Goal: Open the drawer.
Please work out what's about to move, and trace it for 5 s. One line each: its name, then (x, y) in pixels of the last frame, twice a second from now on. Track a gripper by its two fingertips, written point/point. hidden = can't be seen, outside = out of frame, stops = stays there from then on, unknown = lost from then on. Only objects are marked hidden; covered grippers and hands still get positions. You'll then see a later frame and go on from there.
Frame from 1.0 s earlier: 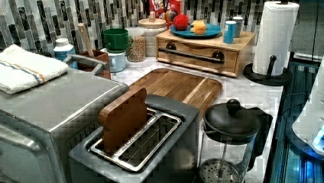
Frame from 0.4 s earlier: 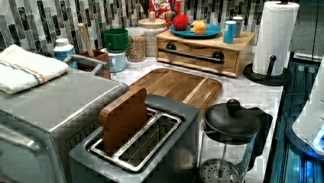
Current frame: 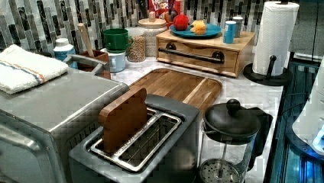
wooden drawer with black handle: (201, 51) (201, 51) (201, 51) (201, 51) (201, 51) (201, 51) (201, 51) (201, 51) (201, 51) (201, 51) (196, 56)
black robot gripper: (145, 19)/(170, 14) (157, 39)/(175, 32) (163, 50)/(179, 41) (172, 58)/(185, 49) (172, 57)/(183, 46) (182, 60)/(192, 48) (182, 66)/(192, 55) (179, 73)/(190, 63) (177, 74)/(189, 64) (176, 73)/(189, 63) (167, 80)/(181, 69)

